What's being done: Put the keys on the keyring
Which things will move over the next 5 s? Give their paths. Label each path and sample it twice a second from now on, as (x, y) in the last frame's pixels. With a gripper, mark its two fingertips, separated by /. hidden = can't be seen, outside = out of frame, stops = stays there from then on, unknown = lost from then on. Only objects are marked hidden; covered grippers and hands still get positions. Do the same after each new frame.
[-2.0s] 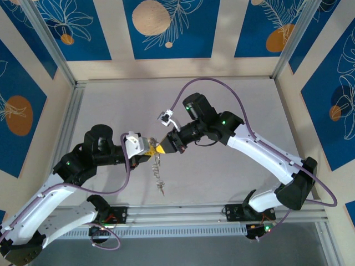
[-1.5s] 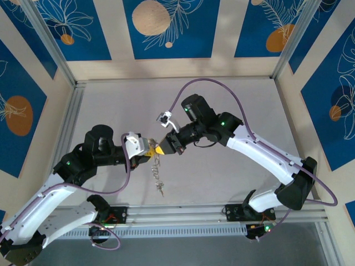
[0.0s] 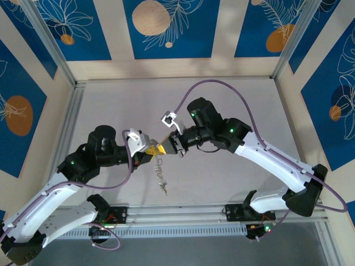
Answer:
large metal keyring with keys: (159, 166) (159, 169) (159, 174) (158, 175) (157, 172) (158, 170) (159, 169) stops
robot's left gripper: (157, 152)/(157, 152) (157, 154)/(157, 154) (159, 162)/(159, 162) (159, 161)/(159, 161) (158, 159)/(158, 159) (157, 156)/(157, 156) (157, 155)/(157, 156) stops
robot's right gripper: (159, 148)/(159, 148) (163, 149)/(167, 144) (160, 150)/(162, 145) (159, 156)/(160, 153) (159, 156)/(159, 156) (159, 155)/(159, 155) (159, 154)/(159, 154) stops

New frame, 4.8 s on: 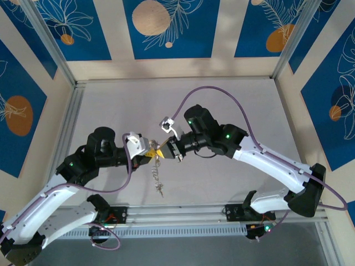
large metal keyring with keys: (156, 167) (158, 167) (159, 166) (160, 165) (160, 165) (160, 165) (161, 165) (162, 164) (164, 164) (166, 164) (164, 171)
robot's right gripper: (158, 152)/(158, 152) (159, 151)/(159, 151) (159, 151)/(159, 151) (161, 148)/(161, 148) (162, 147)/(162, 147) (162, 147)/(162, 147) (162, 147)/(162, 146) (162, 146)/(163, 146) (163, 147)/(163, 147) (165, 147)/(165, 147) (173, 144)/(173, 144)

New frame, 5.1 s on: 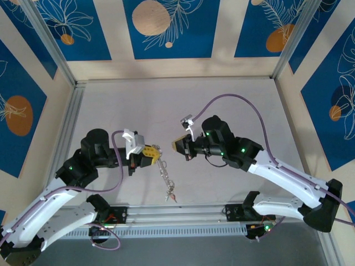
large metal keyring with keys: (164, 172) (159, 167) (156, 168) (158, 172) (161, 171) (163, 172) (162, 173) stops
robot's right gripper: (174, 143)/(174, 143) (169, 152)/(169, 152) (164, 156)/(164, 156) (167, 156)/(167, 156) (165, 159)/(165, 159) (165, 158)/(166, 157) (165, 159)/(165, 159) (165, 160)/(165, 160) (165, 160)/(165, 160) (166, 161)/(166, 161) (166, 163)/(166, 162)

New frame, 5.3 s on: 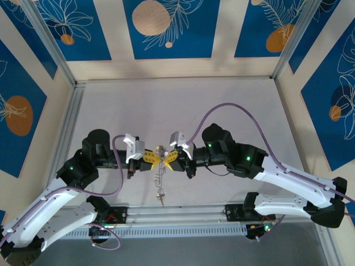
robot's right gripper: (165, 162)/(165, 162) (165, 161)/(165, 161) (165, 161)/(165, 160) (165, 161)/(165, 161) (165, 162)/(165, 161) (165, 162)/(165, 161) (165, 161)/(165, 161) (165, 161)/(165, 161) (166, 161)/(166, 161) (167, 162)/(167, 162) (171, 158)/(171, 157)

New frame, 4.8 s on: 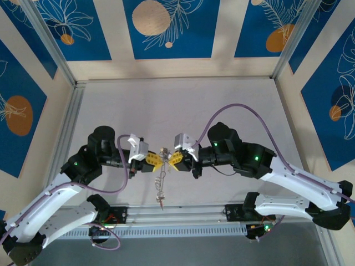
large metal keyring with keys: (162, 177) (160, 170) (159, 163) (159, 161) (156, 162) (152, 163) (154, 163) (155, 167) (156, 166) stops
robot's left gripper: (162, 163)/(162, 163) (158, 160)/(158, 160) (159, 148)/(159, 148) (161, 144)/(161, 144) (159, 147)/(159, 147) stops
robot's right gripper: (170, 162)/(170, 162) (169, 160)/(169, 160) (167, 143)/(167, 143) (171, 141)/(171, 141) (168, 148)/(168, 147) (166, 149)/(166, 148) (163, 151)/(163, 150) (165, 153)/(165, 153) (166, 152)/(166, 152) (165, 149)/(165, 149) (165, 149)/(165, 149)

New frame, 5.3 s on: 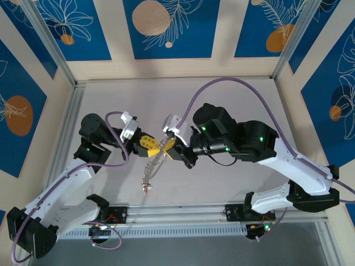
robot's right gripper: (165, 150)/(165, 149) (165, 148)/(166, 148) (166, 147)/(166, 147) (165, 147)/(165, 147) (165, 146)/(165, 146) (164, 145)/(164, 144) (162, 144)/(163, 144) (160, 143)/(160, 143) stops

